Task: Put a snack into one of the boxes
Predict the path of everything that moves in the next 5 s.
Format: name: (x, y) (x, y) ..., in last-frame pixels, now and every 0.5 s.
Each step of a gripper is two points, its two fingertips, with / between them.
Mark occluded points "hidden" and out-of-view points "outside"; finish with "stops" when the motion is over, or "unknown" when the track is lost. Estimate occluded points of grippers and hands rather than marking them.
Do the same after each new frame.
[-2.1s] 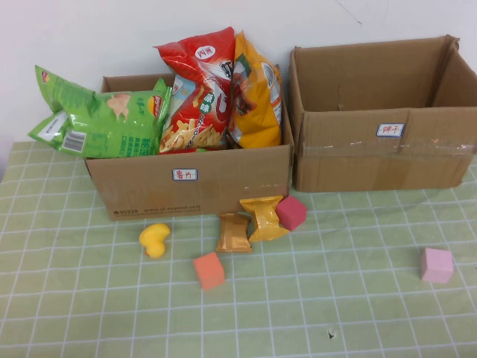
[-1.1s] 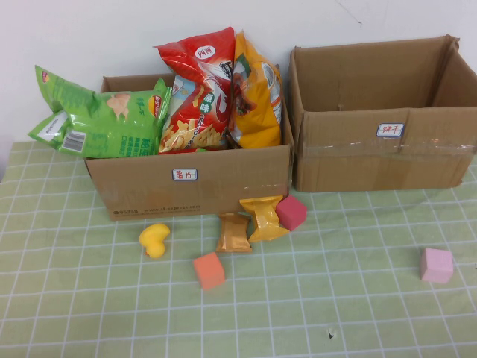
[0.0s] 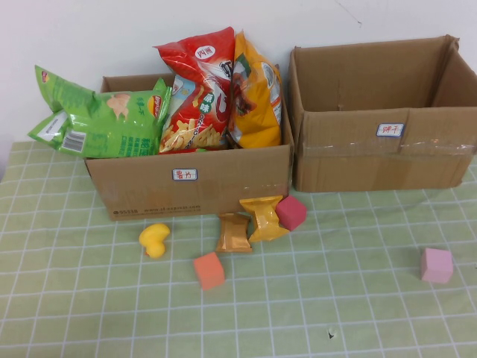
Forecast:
yellow snack packet: (265, 219) (265, 219) (265, 219) (265, 219) (265, 219) (264, 219) (264, 219) (264, 219) (278, 202) (313, 145) hidden
robot's right gripper: outside outside (353, 214)/(353, 214) (291, 223)/(291, 223) (239, 231)/(272, 218) (249, 221)/(280, 213) (254, 222)/(278, 215) (254, 232)/(280, 224) (269, 223)/(281, 219) (320, 170)/(333, 163) outside

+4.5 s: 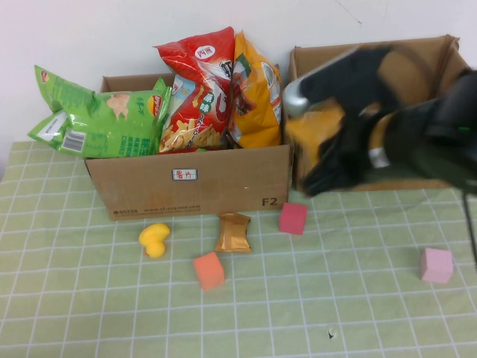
yellow snack packet: (317, 137) hidden (371, 92) hidden hidden hidden hidden hidden hidden hidden hidden
robot's right gripper: (324, 162)/(338, 153) outside (372, 36)/(399, 36) (315, 3)/(322, 2) (288, 9)/(289, 9) outside (370, 173)/(371, 173) (256, 253)/(257, 253) (214, 225)/(219, 223) (215, 233)/(247, 222) (222, 243)/(245, 237)

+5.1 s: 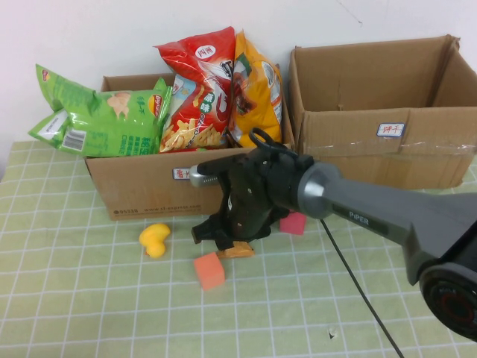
brown snack packet: (234, 238) (259, 217) (371, 75) (402, 57) hidden hidden hidden hidden hidden hidden hidden
robot's right gripper: (225, 245)/(245, 239) (248, 229)/(264, 212) (364, 85)/(386, 66) (384, 71)/(412, 69) (407, 95)/(416, 93) (407, 36)/(407, 36) outside outside outside outside outside

